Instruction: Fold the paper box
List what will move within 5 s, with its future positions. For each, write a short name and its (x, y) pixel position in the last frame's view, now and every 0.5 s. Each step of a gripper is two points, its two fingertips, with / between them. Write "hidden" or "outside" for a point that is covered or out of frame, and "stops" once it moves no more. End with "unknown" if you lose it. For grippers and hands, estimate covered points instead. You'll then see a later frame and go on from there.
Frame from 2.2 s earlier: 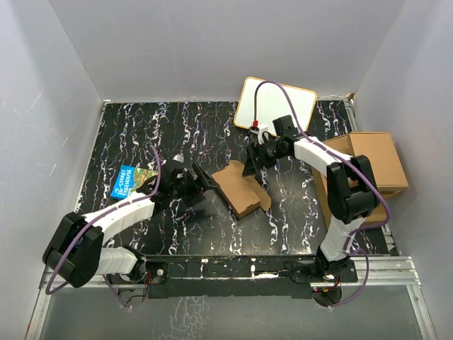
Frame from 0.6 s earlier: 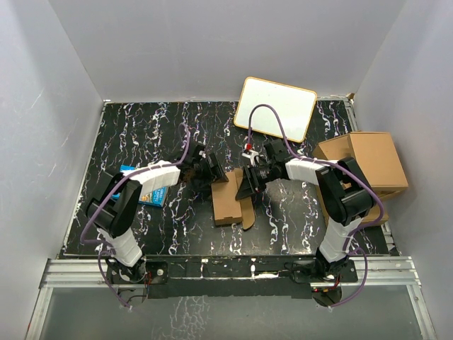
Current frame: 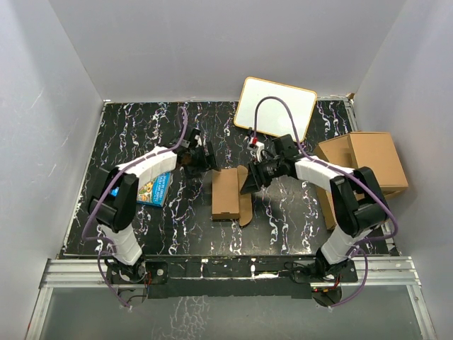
small brown cardboard box: (231, 195) (231, 195) (231, 195) (228, 196) (226, 196) stops
robot's left gripper: (202, 176)/(220, 170) (196, 189)/(212, 182) (202, 201)/(216, 193) (210, 203)/(224, 197) (200, 182)/(220, 176) (209, 183)/(224, 179) (201, 181)/(219, 175) (193, 206)/(208, 201) (202, 206)/(214, 200) (206, 208)/(218, 202) (196, 200)/(212, 194)
robot's right gripper: (240, 192)/(245, 189) (245, 197)/(246, 195) (241, 204)/(242, 203) (236, 205)/(237, 205) (240, 181)/(241, 180) (236, 185)/(236, 185) (240, 189)/(241, 188) (235, 212)/(235, 211) (231, 212)/(231, 210) (230, 211)/(230, 209) (242, 208)/(242, 200)

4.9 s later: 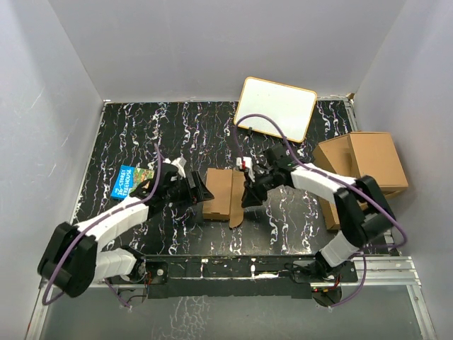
robot's right gripper: (241, 207)/(241, 202) (249, 226)/(243, 209) (242, 227)/(236, 214) (240, 229)/(235, 218) (236, 230)/(232, 220) (235, 224)/(233, 220) (235, 217)/(234, 214) (233, 215)/(233, 213) stops

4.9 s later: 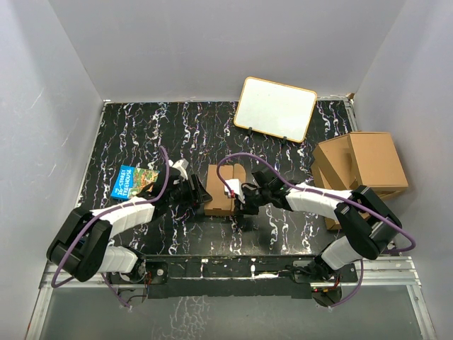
robot's left gripper: (200, 201)/(211, 197) (202, 201)/(213, 197) (201, 200)/(212, 197) (201, 200)/(212, 197) (202, 201)/(213, 197) (204, 200)/(214, 197) (204, 199)/(215, 197) (194, 201)/(210, 196) (197, 210)/(201, 209) (203, 220)/(207, 218) (204, 213)/(211, 210)
robot's right gripper: (234, 213)/(234, 212) (232, 214)/(232, 213) (234, 214)/(234, 208) (237, 213)/(236, 206) (237, 216)/(237, 214) (236, 216)/(236, 215) (234, 214)/(234, 213) (241, 200)/(242, 194) (240, 156)/(240, 155) (240, 164)/(240, 163) (245, 175)/(246, 174)

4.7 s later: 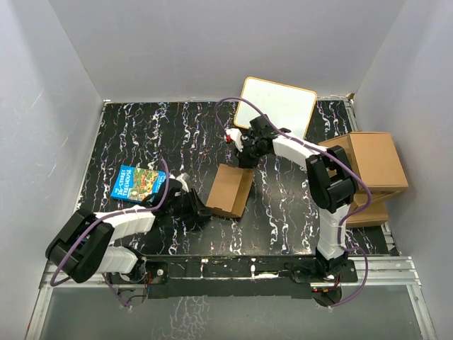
robot's left gripper: (207, 215)/(211, 213) (203, 207)/(210, 205) (200, 189)/(209, 187) (187, 177)/(199, 175) (203, 191)/(213, 187) (220, 191)/(228, 188) (217, 188)/(228, 185) (197, 210)/(211, 205) (201, 211)/(212, 197) (205, 206)/(215, 189) (205, 203)/(213, 188)
robot's right gripper: (239, 168)/(240, 167) (252, 178)/(253, 177) (258, 204)/(258, 202) (263, 197)/(265, 190) (247, 186)/(250, 178) (247, 185)/(250, 178) (246, 187)/(250, 179) (253, 177)/(259, 167) (249, 180)/(255, 173) (248, 184)/(254, 178) (248, 187)/(253, 183)

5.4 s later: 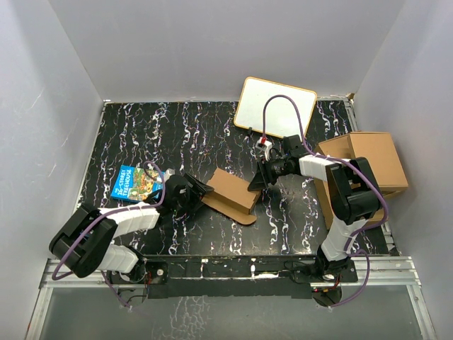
robot's left gripper: (204, 201)/(212, 188) (205, 197)/(211, 189) (204, 194)/(212, 186) (199, 188)/(209, 179) (193, 185)/(206, 180) (219, 202)/(230, 212) (239, 215)/(245, 235) (242, 220)/(246, 237) (242, 223)/(245, 233) (243, 221)/(245, 229) (231, 202)/(235, 205)
robot's right gripper: (248, 188)/(251, 185) (247, 189)/(250, 186) (247, 190)/(250, 187) (246, 194)/(252, 190) (258, 188)/(263, 177) (264, 205)/(258, 182) (265, 205)/(259, 184) (263, 205)/(257, 184) (261, 207)/(256, 187) stops

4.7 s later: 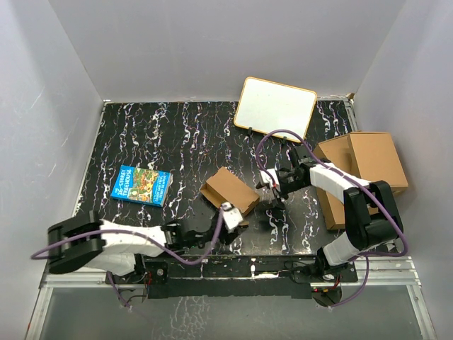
robot's left gripper: (240, 215)/(246, 228) (226, 201)/(231, 201) (224, 200)/(230, 199) (217, 195)/(225, 200) (231, 222)/(235, 237) (237, 219)/(240, 232) (238, 221)/(241, 233) (238, 223)/(240, 229) (239, 223)/(240, 227) (240, 223)/(241, 225) (240, 222)/(240, 224)
robot's right gripper: (261, 209)/(256, 189) (261, 204)/(258, 188) (260, 207)/(257, 196) (264, 212)/(260, 199) (251, 194)/(254, 184) (249, 191)/(252, 186) (248, 192)/(252, 188) stops

